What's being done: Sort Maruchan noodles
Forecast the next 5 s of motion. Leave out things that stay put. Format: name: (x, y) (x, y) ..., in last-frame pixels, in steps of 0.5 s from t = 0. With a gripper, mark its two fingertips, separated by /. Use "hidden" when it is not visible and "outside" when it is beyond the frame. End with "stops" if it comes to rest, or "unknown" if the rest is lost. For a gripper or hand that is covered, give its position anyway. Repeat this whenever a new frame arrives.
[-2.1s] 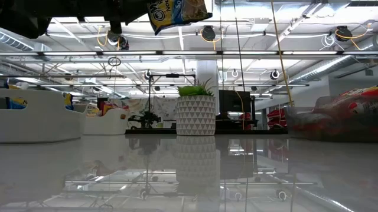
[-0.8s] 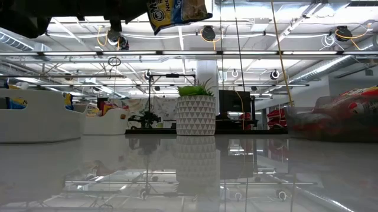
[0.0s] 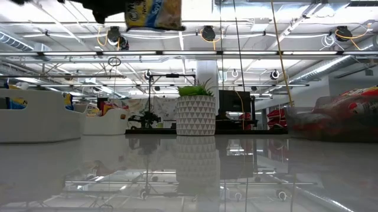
yellow and blue Maruchan soy sauce ramen packet: (154, 8) (114, 18) (71, 38) (33, 54) (34, 77) (36, 81) (37, 86) (39, 93) (39, 103) (40, 113) (40, 113)
robot's left gripper: (144, 3)/outside (108, 12)/(107, 7) (71, 33)/(68, 27) (28, 46)/(24, 41) (35, 63)/(30, 61) (41, 72)/(38, 73) (49, 75)/(46, 75) (31, 84)/(28, 85) (40, 85)/(34, 88) (56, 60)/(51, 60) (9, 38)/outside

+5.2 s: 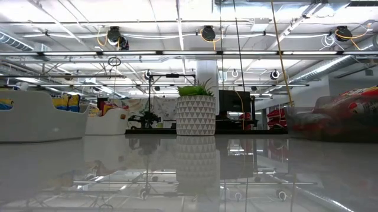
yellow and blue Maruchan soy sauce ramen packet: hidden hidden hidden hidden hidden hidden hidden (3, 74) (54, 26) hidden hidden
robot's right gripper: outside outside outside outside outside outside outside (10, 13)/(10, 13) outside outside outside

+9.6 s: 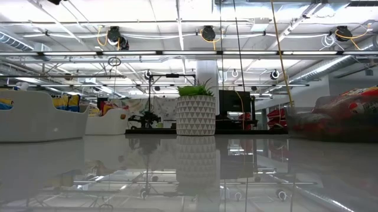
yellow and blue Maruchan soy sauce ramen packet: hidden hidden hidden (52, 50) (41, 61) (30, 75) (19, 88) (24, 102) (25, 107) stops
robot's left gripper: outside outside outside (64, 34)/(58, 28) (24, 63)/(16, 60) (6, 68)/outside (4, 75)/outside (12, 80)/(3, 76) (26, 80)/(14, 80) (49, 59)/(48, 57) (89, 11)/(82, 0)

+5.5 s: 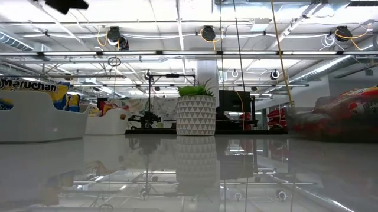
robot's left gripper: (89, 5)/(87, 3) (80, 12)/(77, 9) (68, 26)/(65, 23) (59, 25)/(55, 23) (54, 19)/(49, 16) (53, 31)/(47, 29) (51, 38)/(46, 36) (53, 36)/(48, 33) (60, 45)/(55, 43) stops
robot's right gripper: outside outside outside (251, 5)/(251, 5) (263, 20)/(263, 20) (263, 32)/(263, 32) (267, 38)/(267, 38) (275, 53)/(275, 53) (279, 60)/(279, 60) (288, 65)/(288, 65) (295, 66)/(295, 66)

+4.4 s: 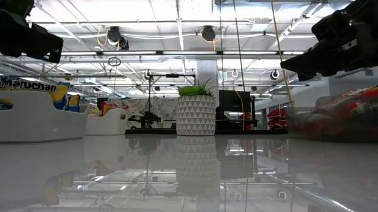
robot's left gripper: (60, 45)/(55, 43) (60, 47)/(55, 45) (61, 51)/(56, 50) (61, 55)/(57, 54) (61, 59)/(57, 58) (62, 33)/(58, 31) (63, 31)/(58, 29) (72, 40)/(67, 38) (94, 57)/(92, 56) (97, 64)/(95, 63) (91, 53)/(91, 53)
robot's right gripper: (285, 65)/(285, 65) (295, 66)/(295, 66) (297, 51)/(297, 51) (295, 52)/(295, 52) (301, 52)/(301, 52) stops

